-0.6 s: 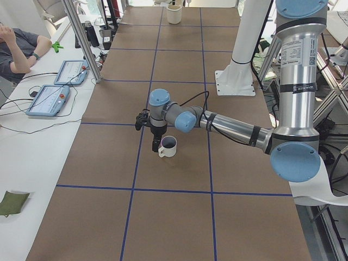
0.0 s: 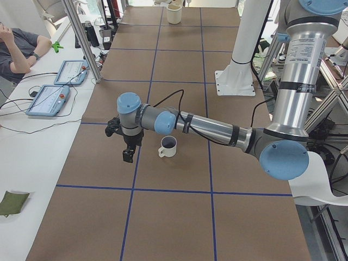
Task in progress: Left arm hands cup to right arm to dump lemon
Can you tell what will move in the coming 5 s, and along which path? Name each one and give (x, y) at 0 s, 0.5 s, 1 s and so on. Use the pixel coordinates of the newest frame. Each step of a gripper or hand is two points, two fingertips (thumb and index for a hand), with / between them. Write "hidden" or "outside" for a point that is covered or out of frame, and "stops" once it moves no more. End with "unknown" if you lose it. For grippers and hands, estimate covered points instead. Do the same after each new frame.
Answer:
robot's left gripper: (127, 167)/(137, 152) (125, 198)/(137, 180) (125, 192)/(135, 174) (130, 186)/(138, 167) (131, 186)/(140, 167) (134, 188)/(142, 170) (137, 190)/(144, 171) (137, 190)/(145, 172) (137, 191)/(145, 173) stops

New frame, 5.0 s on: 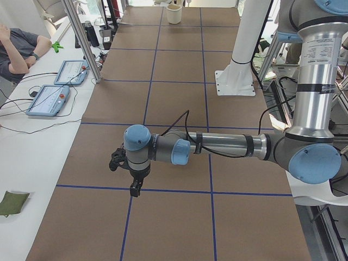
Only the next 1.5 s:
human hand: (1, 31)/(1, 24) (11, 39)/(12, 36) (20, 46)/(24, 47) (28, 53)/(34, 57)

